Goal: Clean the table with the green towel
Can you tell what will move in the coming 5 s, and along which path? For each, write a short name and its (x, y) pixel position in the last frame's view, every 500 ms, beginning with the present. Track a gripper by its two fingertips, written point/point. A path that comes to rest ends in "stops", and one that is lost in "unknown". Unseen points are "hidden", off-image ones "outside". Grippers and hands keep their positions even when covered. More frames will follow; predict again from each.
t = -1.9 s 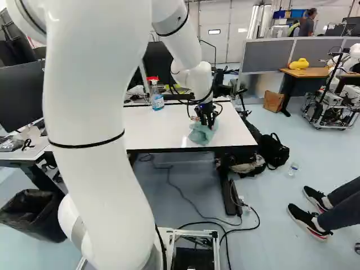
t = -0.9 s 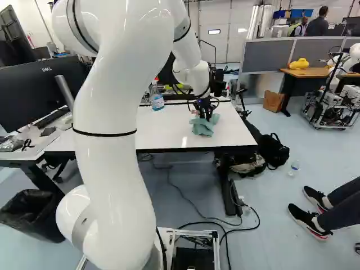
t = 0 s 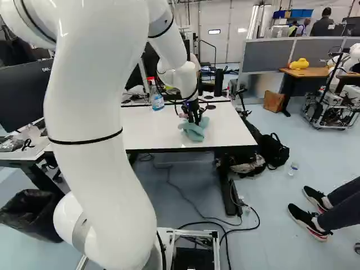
green towel: (193, 129) (197, 130) (200, 129) (197, 126) (195, 126) (189, 124) (181, 124) (175, 129) (173, 130) (170, 125) (162, 124)
robot's right gripper: (196, 127)/(199, 128) (199, 130)/(202, 131) (204, 126)/(208, 127) (201, 123)/(205, 124) (196, 123)/(199, 124) (192, 120)/(195, 121) (184, 119)/(187, 119) (178, 123)/(182, 124) (176, 125)/(180, 125) (174, 119)/(177, 119) (165, 118)/(169, 119)

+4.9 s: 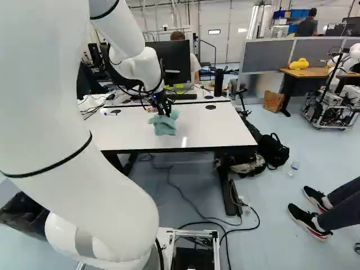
green towel: (164, 124) (156, 124) (157, 128) (157, 132) stops
robot's right gripper: (167, 118)/(171, 119) (159, 119)/(163, 119) (155, 118)/(166, 119) (148, 116)/(171, 118) (142, 119)/(166, 120) (138, 122)/(163, 123) (138, 123)/(163, 123) (140, 123)/(164, 124) (144, 124)/(167, 125) (148, 126)/(171, 126) (151, 127)/(175, 127)

